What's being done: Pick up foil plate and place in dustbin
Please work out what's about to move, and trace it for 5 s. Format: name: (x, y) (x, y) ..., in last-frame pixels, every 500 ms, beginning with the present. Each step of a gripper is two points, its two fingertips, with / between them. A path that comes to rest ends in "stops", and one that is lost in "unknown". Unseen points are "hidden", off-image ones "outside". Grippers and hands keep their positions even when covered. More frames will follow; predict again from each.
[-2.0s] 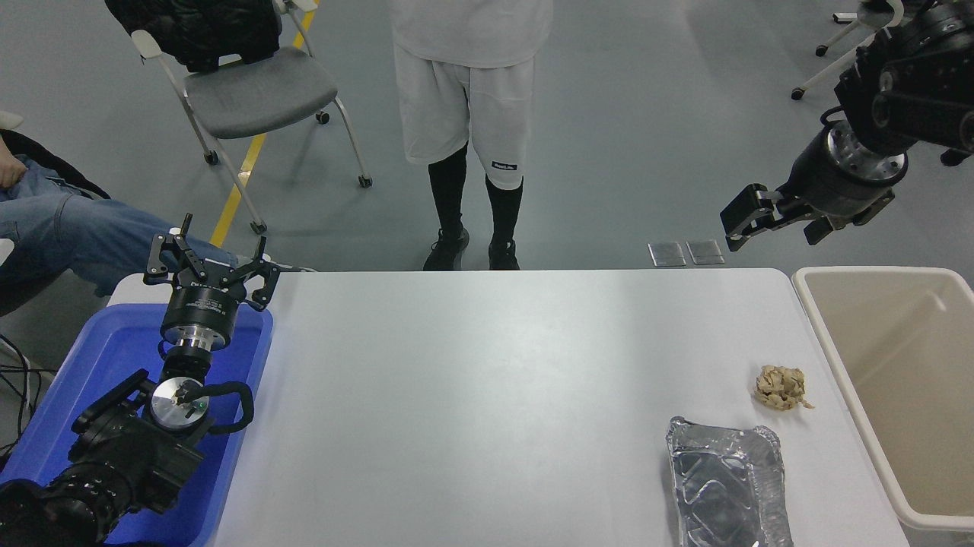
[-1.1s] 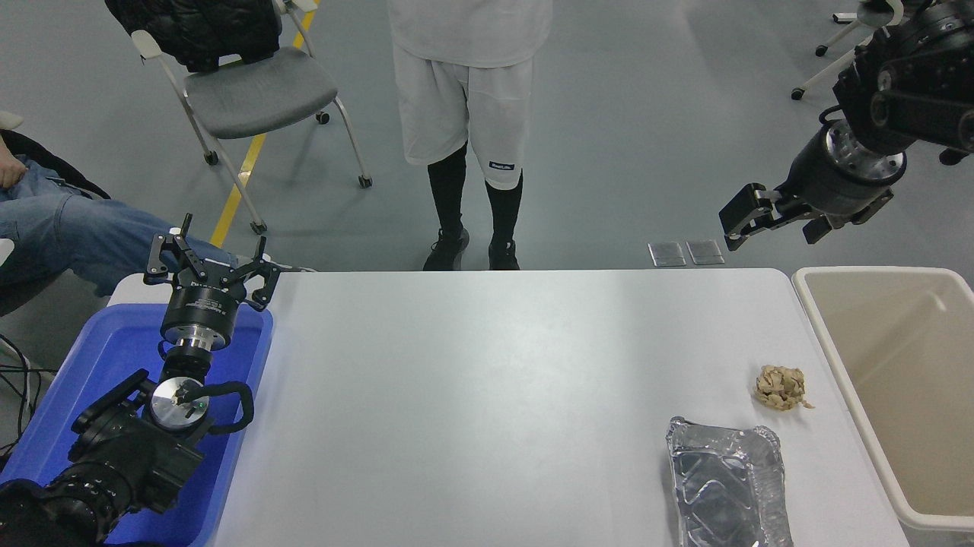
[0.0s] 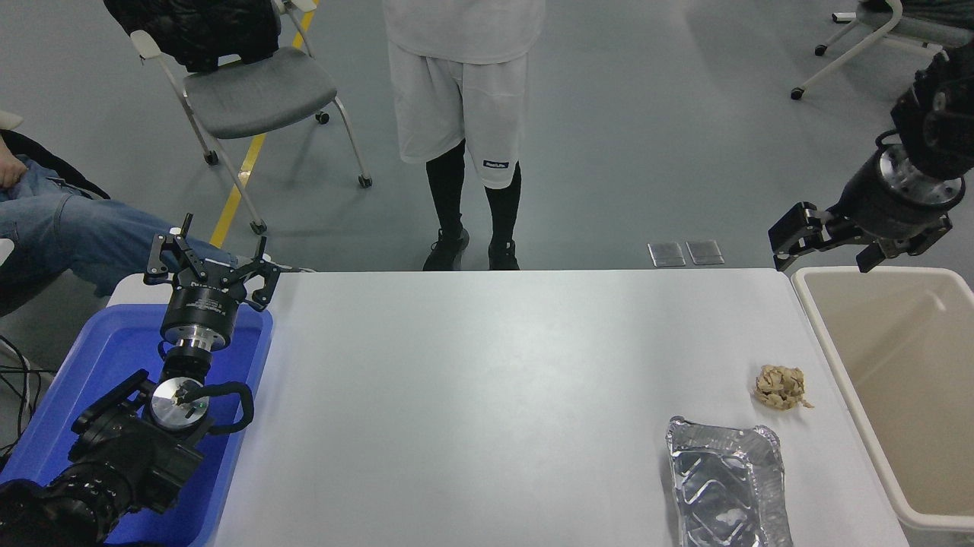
silver foil plate: (729, 491) (729, 491) (729, 491) (729, 491) (729, 491) (729, 491) (729, 491) (730, 492) (737, 487) (752, 435) (776, 359)
robot's right gripper: (786, 265)/(864, 265) (805, 320)/(881, 323) (825, 390)/(899, 389) (803, 433)/(874, 437) (765, 457)/(832, 467) (762, 491)/(828, 501) (744, 509)/(798, 519) (779, 531)/(779, 531) (782, 530)/(782, 530) (792, 462)/(792, 462) (827, 367)/(827, 367)

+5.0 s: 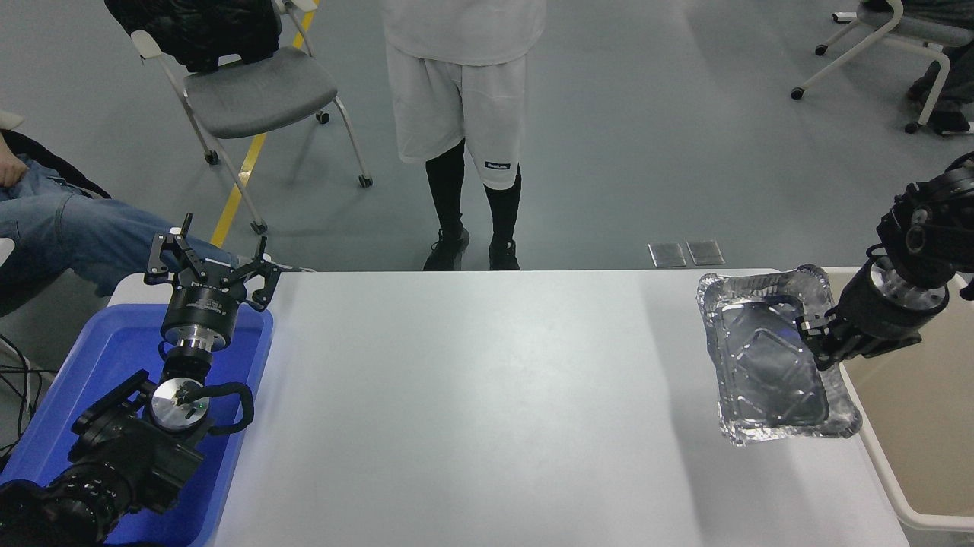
silver foil plate: (778, 354) (806, 232) (838, 139) (908, 149) (959, 212) (972, 301) (972, 353) (972, 365) (972, 366) (972, 368) (885, 481)
robot's right gripper: (828, 363)/(828, 363) (863, 245)/(863, 245) (904, 150)/(904, 150) (958, 149)/(958, 149) outside outside outside outside outside outside outside

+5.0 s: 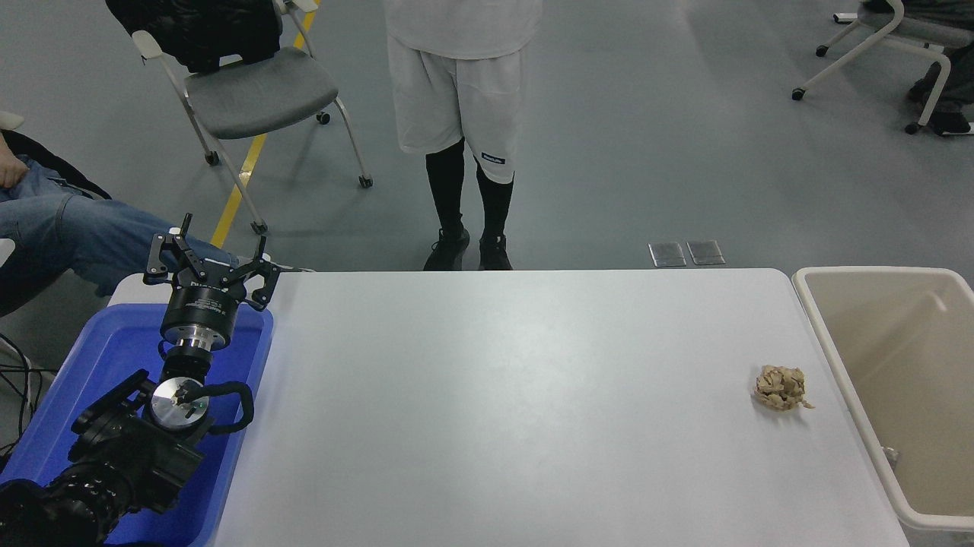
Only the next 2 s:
robot's right gripper: outside outside outside (919, 331)/outside (842, 301)/(929, 308)

